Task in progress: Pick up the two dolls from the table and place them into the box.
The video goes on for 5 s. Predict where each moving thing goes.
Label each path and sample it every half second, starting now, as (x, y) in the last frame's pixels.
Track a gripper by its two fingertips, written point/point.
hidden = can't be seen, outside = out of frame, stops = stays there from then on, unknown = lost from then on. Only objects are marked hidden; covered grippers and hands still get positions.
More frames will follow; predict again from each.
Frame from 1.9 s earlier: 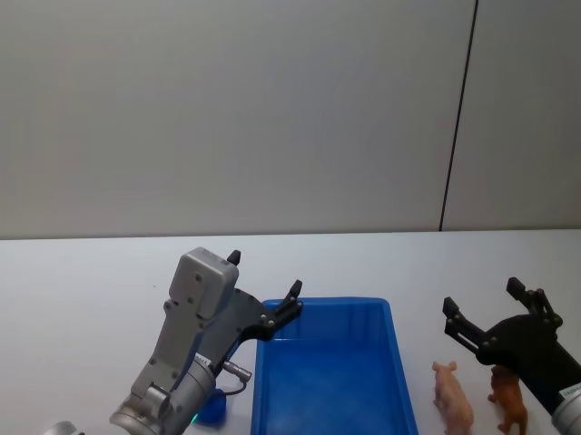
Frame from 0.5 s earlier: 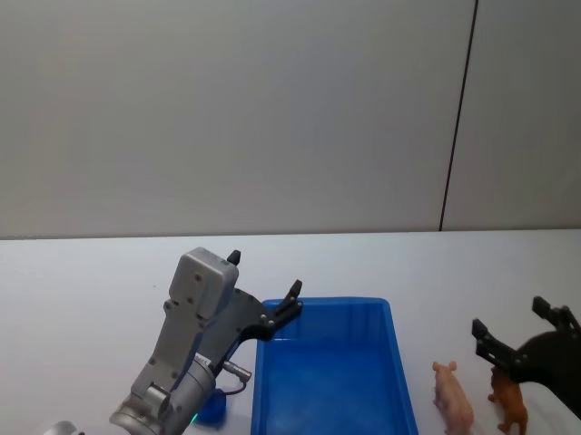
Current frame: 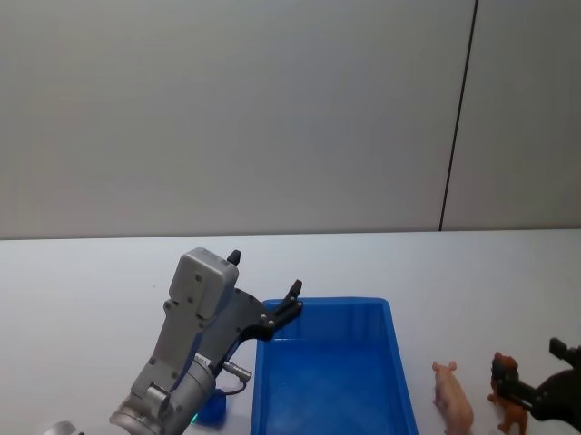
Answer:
brown toy lion: (508, 394) (508, 394) (508, 393) (507, 386) (492, 374) (435, 375) (378, 376) (321, 379) (302, 392) stops
robot's right gripper: (496, 368)/(550, 346) (493, 398)/(544, 378) (484, 412)/(531, 395) (491, 415)/(515, 407) (498, 390)/(514, 384) (476, 330)/(492, 322) (404, 315)/(419, 306) (344, 344)/(371, 324) (364, 339)/(410, 309) (416, 348)/(465, 322) (435, 391)/(484, 368)

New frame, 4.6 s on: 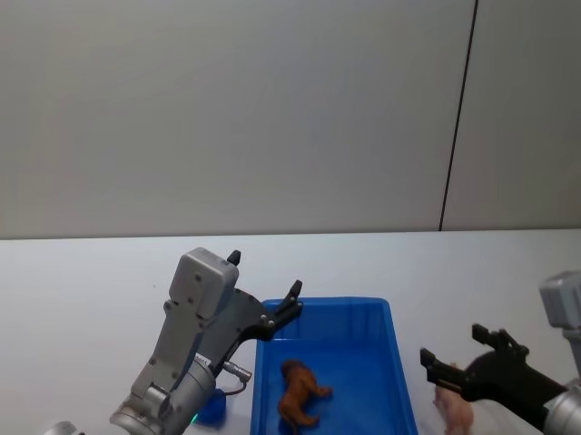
pink toy pig: (453, 400) (453, 397) (454, 394) (449, 382) (440, 342) (397, 321) (327, 370) (324, 379) stops
robot's left gripper: (236, 253)/(294, 281) (236, 253)/(294, 281) (236, 253)/(294, 281) (236, 253)/(294, 281) (236, 253)/(294, 281) (236, 253)/(294, 281) (236, 253)/(294, 281) (236, 253)/(294, 281) (236, 253)/(294, 281) (220, 258)/(279, 287) (181, 291)/(239, 318)
robot's right gripper: (424, 357)/(473, 333) (437, 399)/(485, 377) (441, 410)/(477, 395) (445, 401)/(463, 394) (443, 362)/(461, 354) (400, 320)/(418, 310) (352, 331)/(384, 312) (373, 328)/(420, 301) (414, 335)/(461, 308) (427, 340)/(475, 312) (431, 341)/(478, 313)

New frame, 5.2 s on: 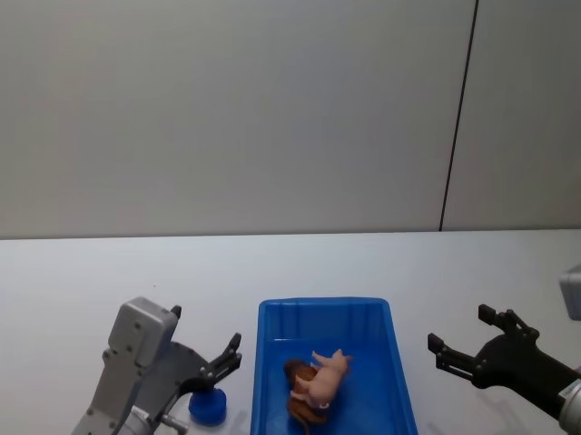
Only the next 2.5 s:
blue toy duck: (208, 403) (208, 403) (208, 403) (210, 382) (212, 360) (213, 343)
robot's left gripper: (176, 307)/(234, 334) (179, 341)/(232, 367) (182, 361)/(233, 386) (190, 374)/(230, 395) (195, 364)/(223, 379) (213, 311)/(237, 324)

